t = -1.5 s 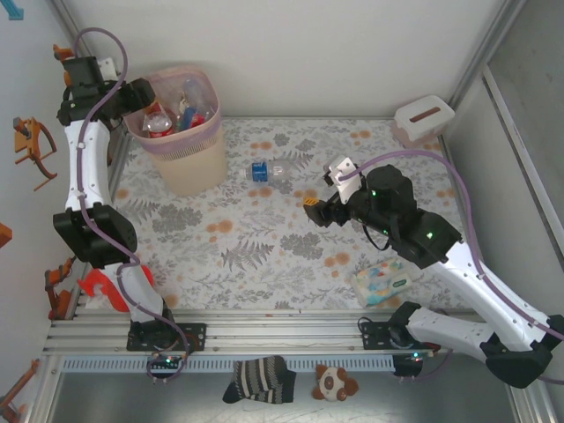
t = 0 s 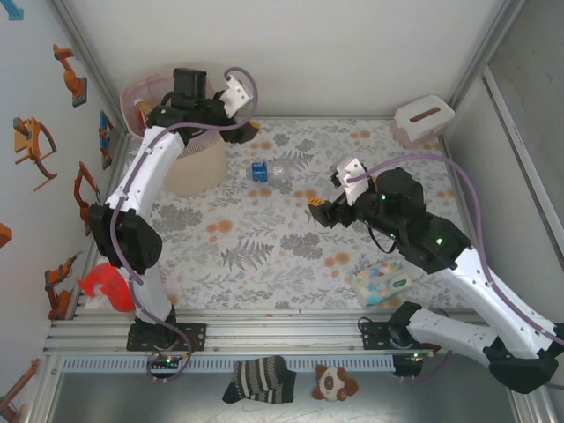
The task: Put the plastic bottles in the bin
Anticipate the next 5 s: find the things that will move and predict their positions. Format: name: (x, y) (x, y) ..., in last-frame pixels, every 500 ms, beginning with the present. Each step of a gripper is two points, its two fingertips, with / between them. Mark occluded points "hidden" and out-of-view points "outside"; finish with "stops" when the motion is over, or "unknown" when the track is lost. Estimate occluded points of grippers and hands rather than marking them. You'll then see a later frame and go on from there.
clear bottle with blue label: (268, 172) (268, 172) (268, 172) (268, 172) (268, 174) (269, 176) (270, 159) (242, 103) (212, 78) (182, 73) (174, 85)
robot's left gripper: (246, 105)/(258, 125) (267, 132)/(273, 157) (270, 145)/(275, 172) (277, 153)/(281, 178) (279, 166)/(282, 186) (279, 171)/(282, 187) (281, 152)/(286, 167) (261, 95)/(271, 111) (213, 47)/(229, 60) (166, 37)/(183, 45) (168, 69)/(186, 75)

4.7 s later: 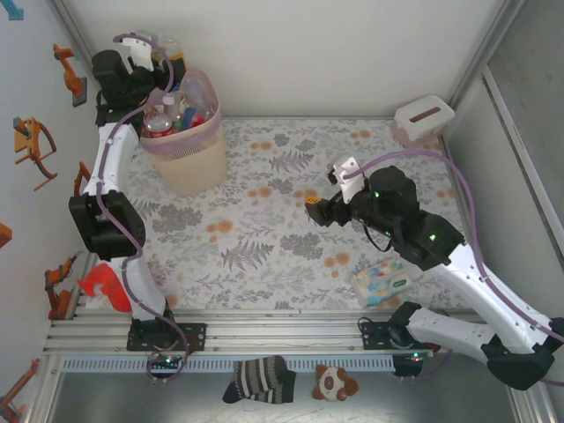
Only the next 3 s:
clear bottle with blue label: (169, 71) (177, 95) (183, 107) stops
robot's left gripper: (166, 48)/(183, 55) (167, 74)/(185, 79) (157, 65)/(181, 73) (172, 67)/(193, 75) (167, 121)/(193, 128) (158, 192)/(191, 191) (144, 212)/(175, 205)
robot's right gripper: (307, 196)/(332, 175) (305, 193)/(330, 173) (305, 193)/(330, 173) (305, 192)/(330, 173) (325, 181)/(355, 167) (367, 184)/(402, 181) (387, 189)/(417, 194)

